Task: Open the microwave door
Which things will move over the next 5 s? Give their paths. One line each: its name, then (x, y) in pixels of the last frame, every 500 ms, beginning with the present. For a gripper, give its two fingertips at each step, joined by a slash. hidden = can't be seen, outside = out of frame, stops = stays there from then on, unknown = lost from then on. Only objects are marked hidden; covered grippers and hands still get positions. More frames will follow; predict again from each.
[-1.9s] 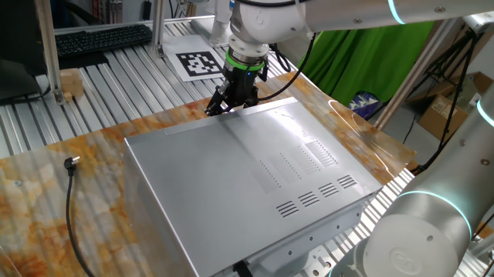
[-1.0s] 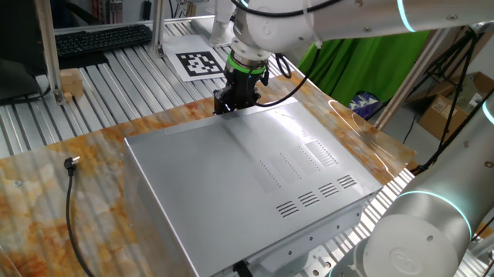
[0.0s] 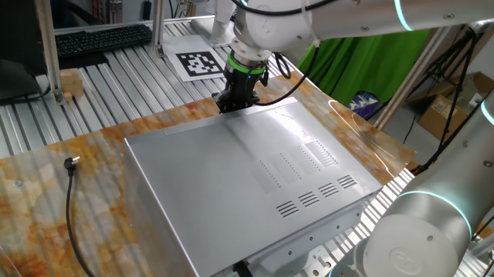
gripper: (226, 126)/(226, 126) (224, 126)/(224, 126) (215, 128)/(215, 128) (203, 129)/(203, 129) (195, 132)/(195, 132) (185, 135)/(185, 135) stops

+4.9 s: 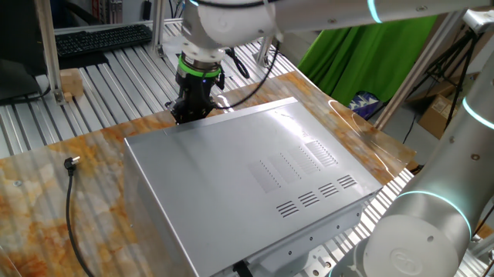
gripper: (183, 136)/(183, 136) (176, 136)/(176, 136) (167, 135)/(167, 135) (163, 134)/(163, 134) (158, 134)/(162, 134) (152, 136)/(160, 135) (155, 138)/(164, 136) (152, 144)/(168, 141) (155, 144)/(168, 142) (158, 144)/(166, 142) (161, 143)/(166, 142)

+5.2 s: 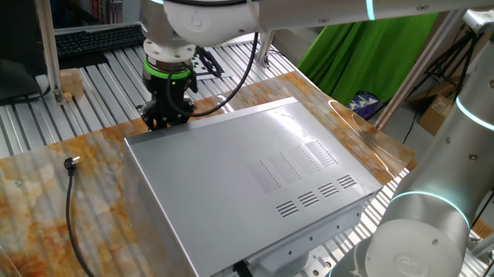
silver microwave door: (228, 148) (228, 148) (228, 148) (225, 142) (223, 139) stops
gripper: (161, 143)/(166, 142) (161, 143)/(166, 142) (160, 143)/(165, 142) (158, 133)/(162, 132) (157, 129)/(162, 128) (154, 125)/(161, 124) (149, 122)/(164, 120) (150, 116)/(166, 114) (162, 109)/(176, 107) (179, 111)/(192, 108) (189, 113)/(202, 110)

